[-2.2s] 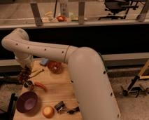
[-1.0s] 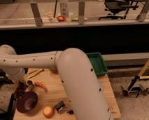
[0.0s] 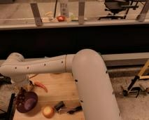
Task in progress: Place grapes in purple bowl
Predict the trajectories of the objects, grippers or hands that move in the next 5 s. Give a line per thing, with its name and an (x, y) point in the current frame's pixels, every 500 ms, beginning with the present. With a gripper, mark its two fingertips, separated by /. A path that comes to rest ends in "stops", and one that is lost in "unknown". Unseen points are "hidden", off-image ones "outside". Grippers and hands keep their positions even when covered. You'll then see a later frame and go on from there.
bunch of dark grapes: (20, 97) (20, 98) (20, 98) (23, 99) (27, 99) (28, 100) stops
robot's right gripper: (26, 90)/(24, 90) (25, 91)/(24, 91) (30, 91)/(19, 92) (33, 91)/(13, 92) stops

